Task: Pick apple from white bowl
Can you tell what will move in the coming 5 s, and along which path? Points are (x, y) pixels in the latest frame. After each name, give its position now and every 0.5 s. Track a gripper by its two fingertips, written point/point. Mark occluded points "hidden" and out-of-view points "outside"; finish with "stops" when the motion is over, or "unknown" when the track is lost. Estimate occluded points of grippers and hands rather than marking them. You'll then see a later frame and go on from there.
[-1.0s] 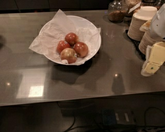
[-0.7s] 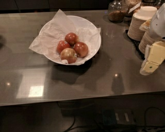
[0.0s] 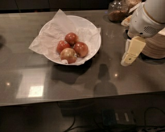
robot gripper with cream fingers: (124, 64)/(122, 23) (117, 61)/(115, 23) (110, 59)/(108, 23) (103, 57)/(101, 23) (95, 54)/(93, 23) (89, 52)/(87, 24) (87, 52)/(85, 26) (85, 51)/(83, 28) (83, 51)/(81, 31) (82, 52)/(81, 33) (82, 55)/(81, 35)

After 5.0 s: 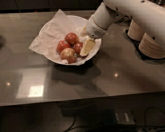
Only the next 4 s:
red apple: (81, 49) (81, 49) (81, 49) (81, 49) (81, 49) (81, 49) (81, 49) (81, 44) (83, 38)
red apple: (72, 39) (72, 39) (72, 39) (72, 39) (72, 39) (71, 39) (71, 39) (71, 40) (76, 46)
robot gripper with cream fingers: (82, 55)/(81, 35) (82, 57)/(81, 36) (82, 58)/(82, 38) (82, 59)/(82, 39) (81, 57)/(82, 42) (81, 57)/(82, 43) (81, 57)/(82, 44) (82, 51)/(82, 38) (84, 46)/(85, 31)

